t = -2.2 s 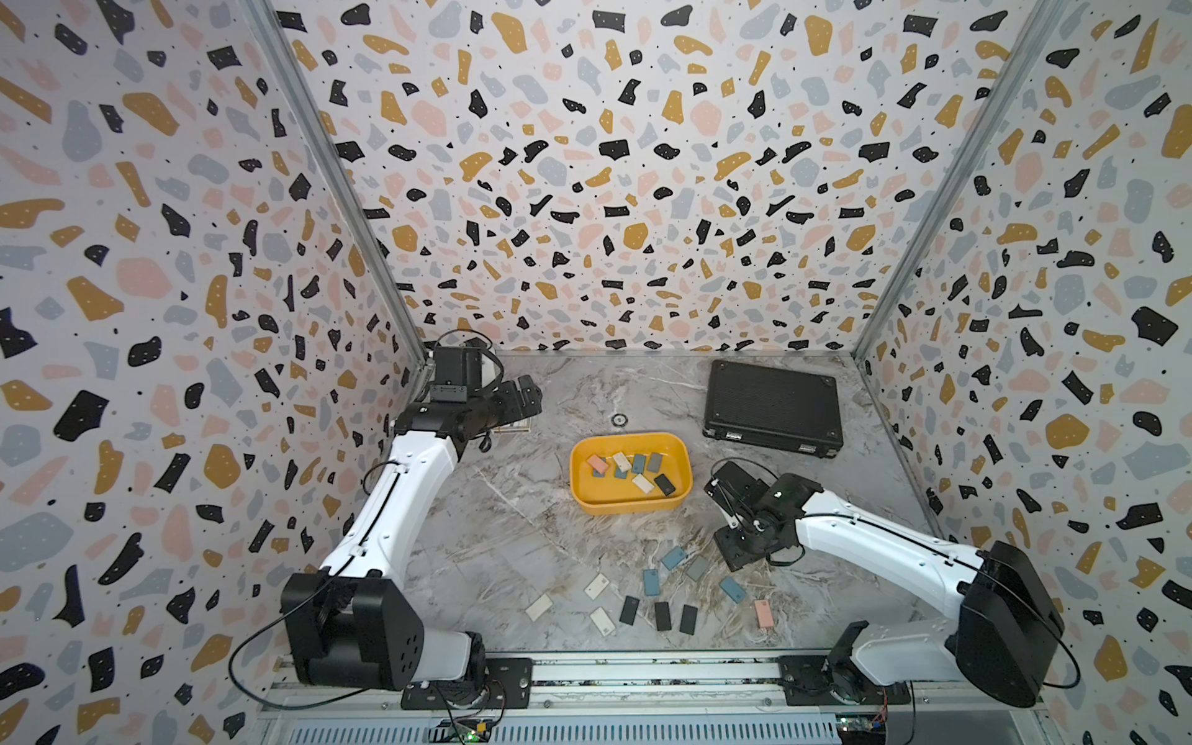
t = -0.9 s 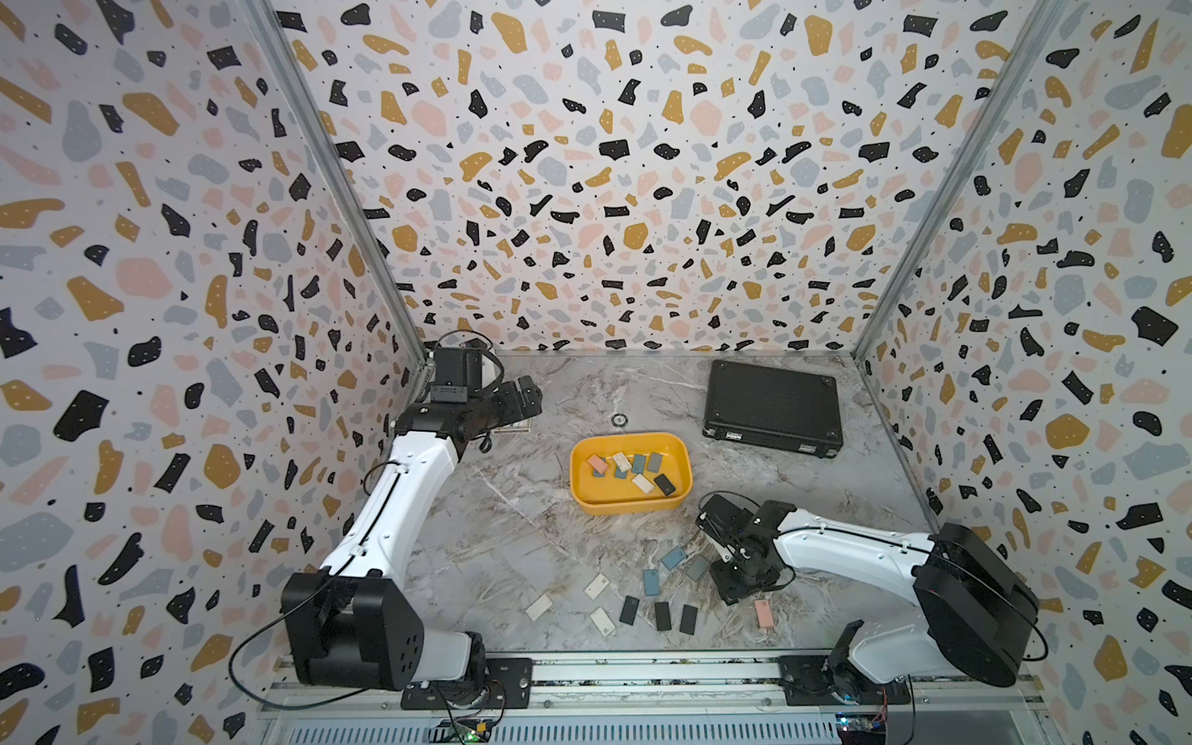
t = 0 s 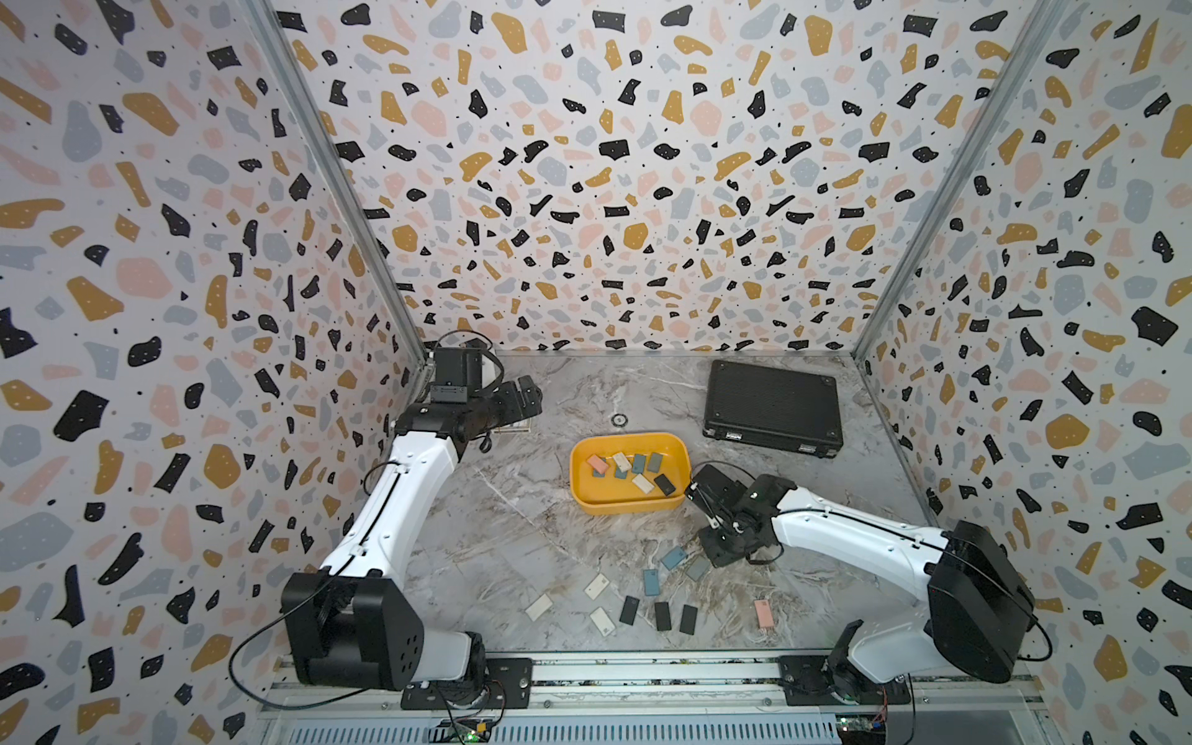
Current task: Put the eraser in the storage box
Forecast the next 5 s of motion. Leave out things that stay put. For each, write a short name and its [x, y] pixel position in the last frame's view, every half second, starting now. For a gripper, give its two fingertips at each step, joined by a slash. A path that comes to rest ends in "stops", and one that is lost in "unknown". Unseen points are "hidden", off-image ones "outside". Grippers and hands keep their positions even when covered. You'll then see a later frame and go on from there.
right gripper: [706, 546]/[717, 566] [652, 475]/[665, 494] [637, 460]/[649, 478] [626, 449]/[637, 466] [624, 447]/[637, 467] [634, 443]/[647, 466] [685, 494]/[694, 521] [703, 535]/[709, 562] [693, 543]/[698, 569] [683, 540]/[689, 567] [683, 536]/[690, 562]

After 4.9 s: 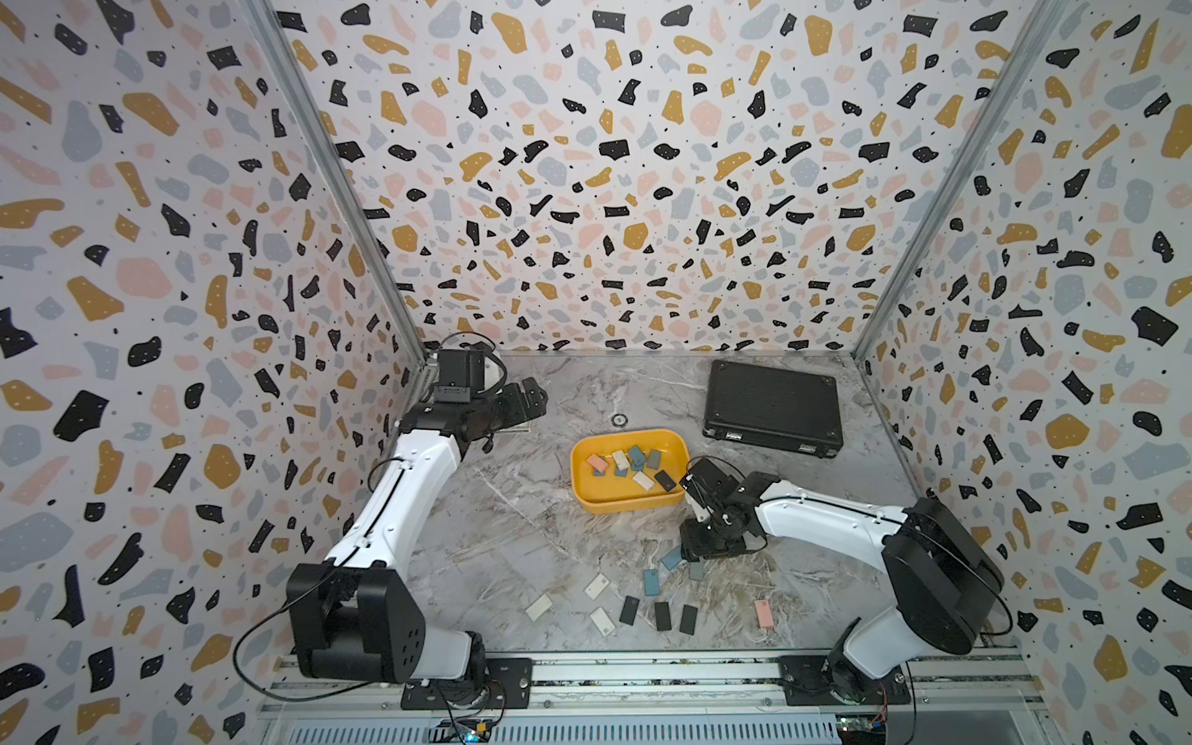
gray-blue eraser: [695, 568] [695, 568] hidden hidden hidden hidden hidden hidden hidden hidden [652, 451]
left gripper: [546, 410]/[542, 389] [548, 410]/[544, 389] [548, 410]/[544, 389] [548, 410]/[544, 389] [547, 410]/[543, 390] [546, 411]/[543, 390] [546, 412]/[542, 391] [547, 414]/[543, 392] [548, 415]/[544, 393] [556, 423]/[553, 399] [573, 461]/[576, 437]
right gripper: [682, 535]/[689, 561] [687, 542]/[695, 568] [684, 546]/[692, 569] [681, 550]/[690, 570] [671, 527]/[680, 545] [656, 486]/[665, 505] [641, 445]/[650, 464] [642, 440]/[651, 460] [640, 435]/[649, 458] [661, 444]/[670, 469] [698, 458]/[705, 484]

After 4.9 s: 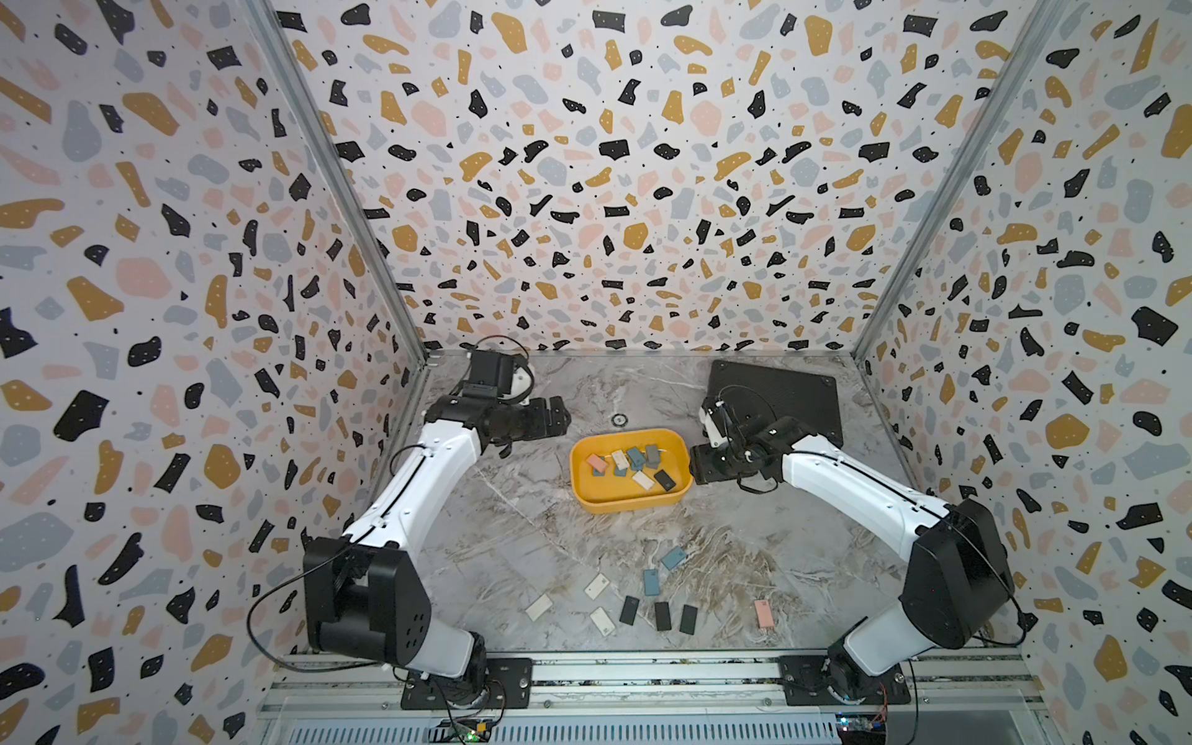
left gripper: [566, 432]/[566, 408] [594, 559]/[606, 534] [596, 602]/[609, 578] [601, 611]/[616, 587] [599, 609]/[613, 589] [598, 607]/[611, 590] [602, 573]/[614, 558] [626, 499]/[637, 484] [651, 476]/[662, 463] [659, 481]/[670, 466] [659, 484]/[673, 465]
right gripper: [691, 456]/[698, 484] [722, 463]/[727, 485] [727, 468]/[730, 491] [728, 471]/[732, 494] [729, 472]/[733, 495] [730, 473]/[734, 495] [732, 472]/[735, 494] [741, 465]/[745, 486] stops

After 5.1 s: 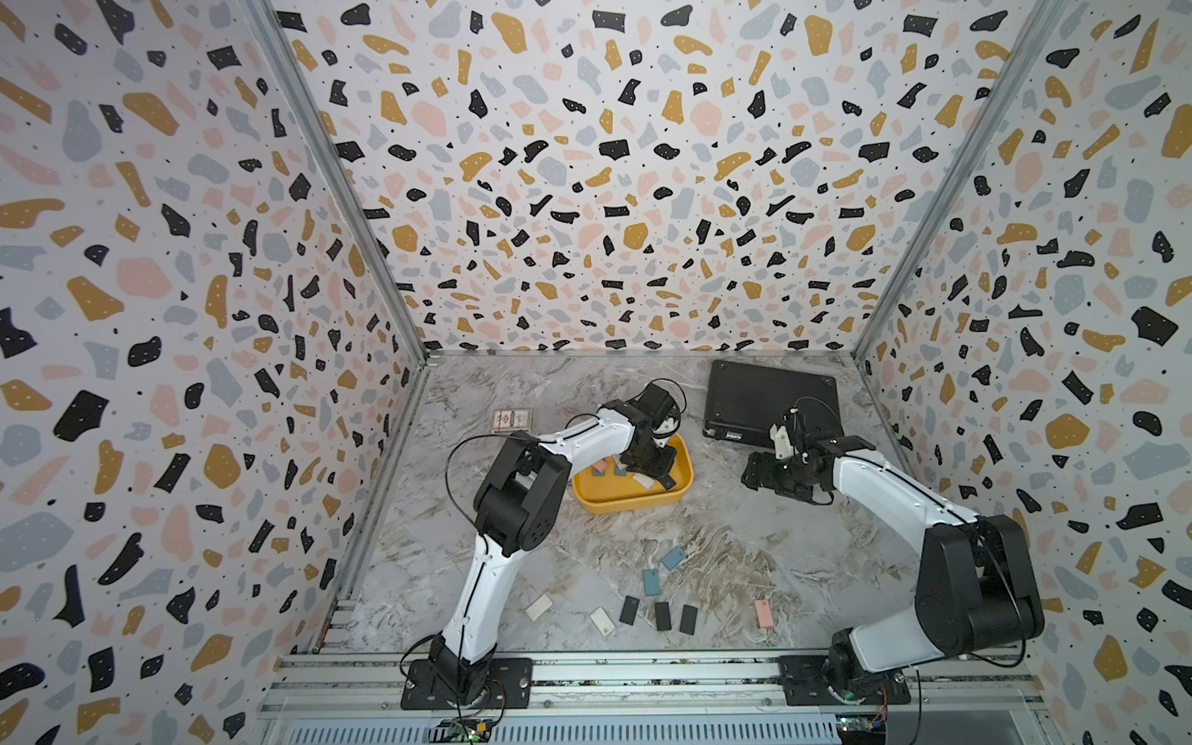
left gripper: [659, 484]/[674, 464] [664, 486]/[679, 464] [665, 466]/[680, 441] [658, 547]/[677, 526] [668, 569]/[687, 548] [672, 579]/[692, 558] [672, 578]/[690, 560] [675, 579]/[691, 561] [668, 561]/[684, 543] [642, 508]/[657, 489] [628, 484]/[643, 467]

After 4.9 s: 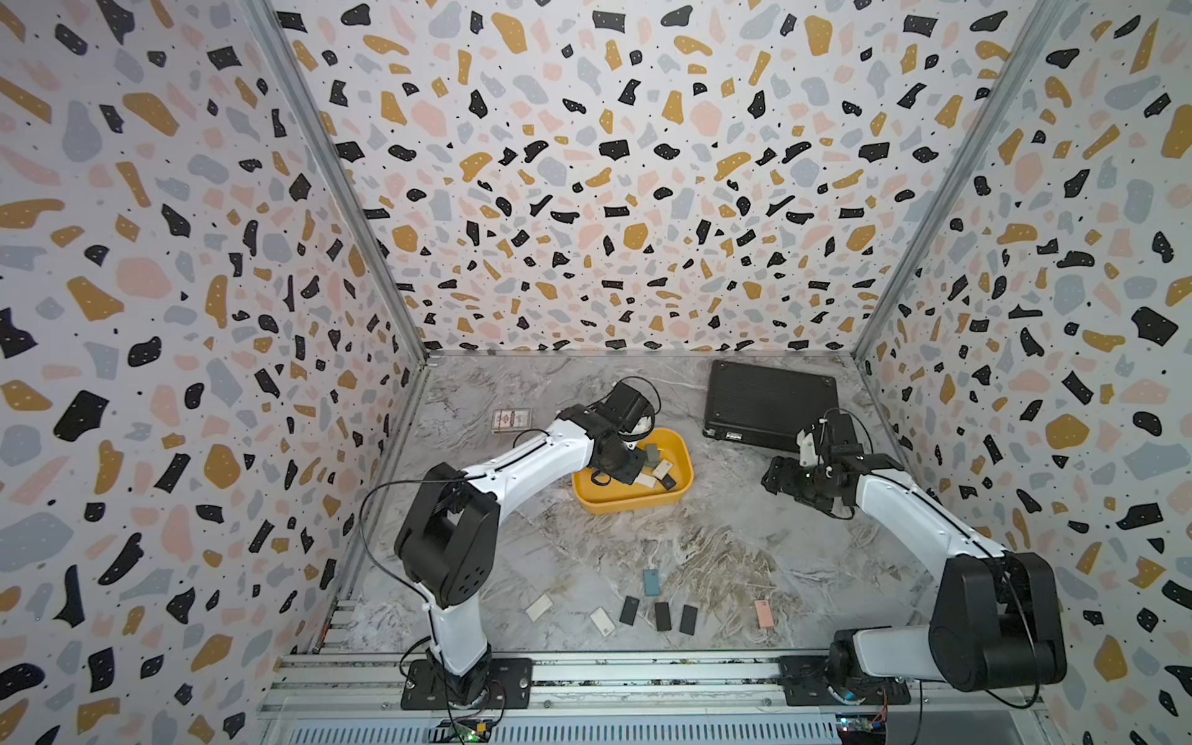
left gripper: [628, 482]/[643, 466] [631, 490]/[646, 475] [631, 492]/[648, 475] [635, 478]/[652, 458] [639, 520]/[658, 497] [645, 567]/[665, 543] [651, 593]/[670, 569] [656, 603]/[673, 580] [656, 601]/[670, 585] [656, 600]/[669, 585] [650, 592]/[663, 577]

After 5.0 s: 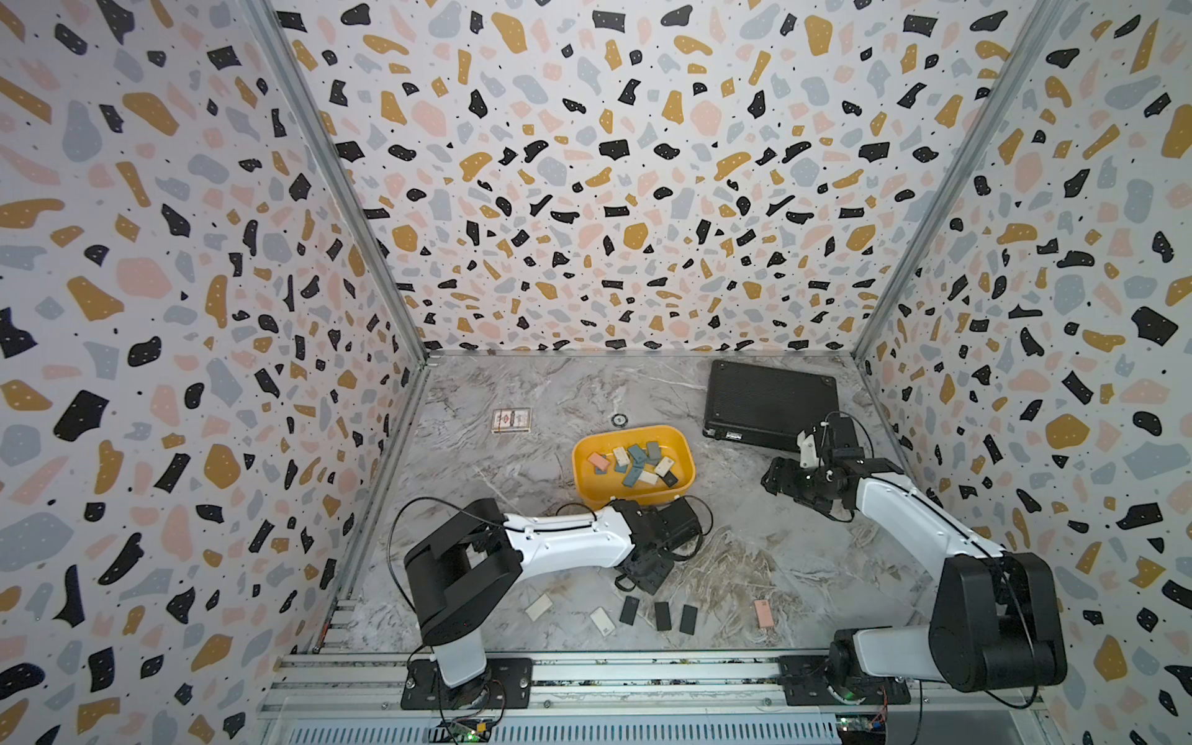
left gripper: [650, 592]/[663, 577] [624, 516]/[639, 499] [624, 492]/[639, 466] [629, 551]/[643, 525] stops

